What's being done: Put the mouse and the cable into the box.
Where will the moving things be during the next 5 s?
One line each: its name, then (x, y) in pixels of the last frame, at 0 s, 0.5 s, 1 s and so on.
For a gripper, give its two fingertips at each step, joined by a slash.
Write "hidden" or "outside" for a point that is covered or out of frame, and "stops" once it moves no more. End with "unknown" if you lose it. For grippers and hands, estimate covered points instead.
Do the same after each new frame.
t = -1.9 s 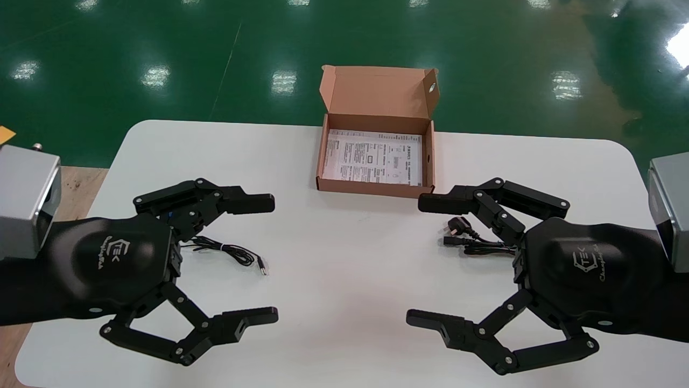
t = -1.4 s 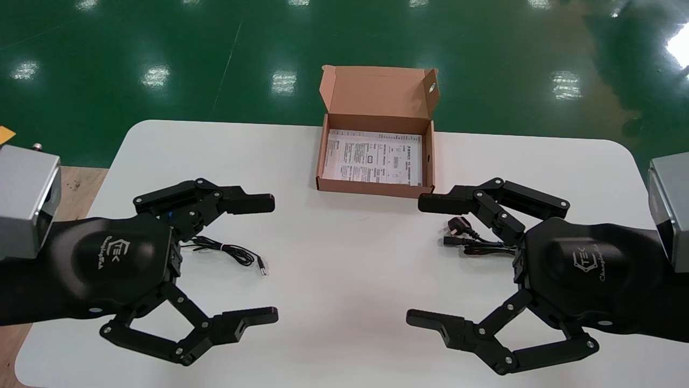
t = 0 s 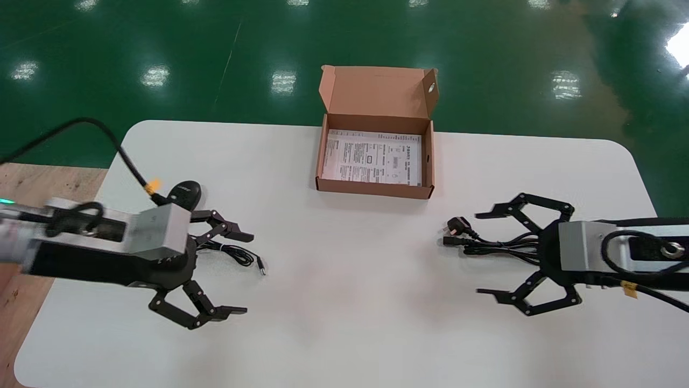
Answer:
black wired mouse: (184, 199) (184, 199) (184, 199) (184, 199) (184, 199) (184, 199) (184, 199) (202, 112) (240, 2) hidden hidden
black power cable: (496, 244) (496, 244) (496, 244) (496, 244) (496, 244) (496, 242) (495, 238) (468, 160) (407, 112) (377, 148) (376, 153)
robot's left gripper: (241, 309)/(248, 251) (217, 285)/(226, 239) (213, 272)/(222, 230) (212, 271)/(220, 230) (214, 268)/(221, 232) (218, 262)/(222, 238) (221, 253)/(223, 245) (215, 147)/(215, 143) outside outside outside
robot's right gripper: (475, 273)/(476, 215) (509, 271)/(505, 225) (513, 261)/(511, 219) (513, 258)/(513, 216) (512, 256)/(512, 218) (508, 249)/(508, 225) (507, 241)/(507, 232) (504, 182)/(505, 177) (424, 121)/(424, 117) (393, 144)/(393, 140) (391, 149)/(391, 144)

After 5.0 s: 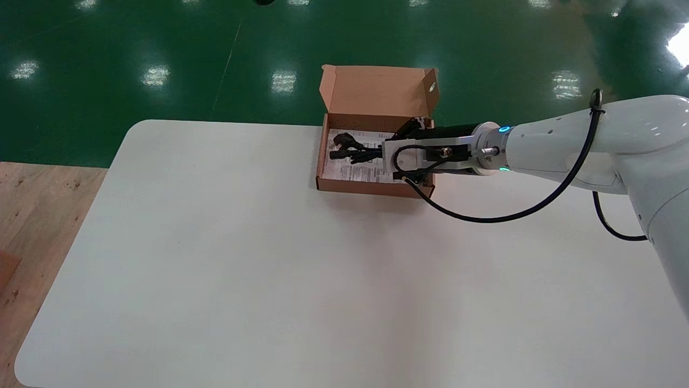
black wired mouse: hidden (268, 14) (369, 117) (359, 124) (352, 136) stops
robot's left gripper: outside outside (375, 18)/(376, 12) (388, 87)/(388, 83) (383, 142)/(384, 138) (374, 140)/(374, 136) (373, 140)/(374, 134) (375, 152)/(376, 135) (376, 180)/(369, 141) (358, 198)/(342, 145) (318, 233)/(304, 167)
robot's right gripper: (391, 149)/(391, 144) (412, 135)/(413, 122) (540, 108)/(556, 78) (645, 115)/(678, 70) outside outside outside (676, 132)/outside (592, 127)/(624, 80) (518, 143)/(546, 95) (460, 190)/(481, 134)

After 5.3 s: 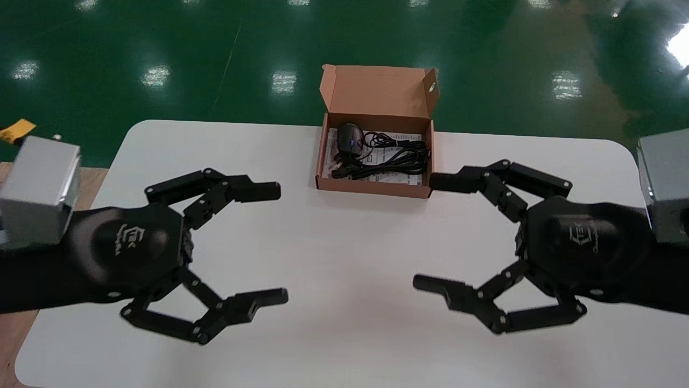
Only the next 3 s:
robot's left gripper: (285, 280)/(278, 200) (259, 327)/(260, 231) (263, 318)/(263, 225) stops
robot's right gripper: (434, 248)/(447, 177) (423, 322)/(426, 226) (424, 305)/(430, 216) (424, 301)/(431, 213) stops

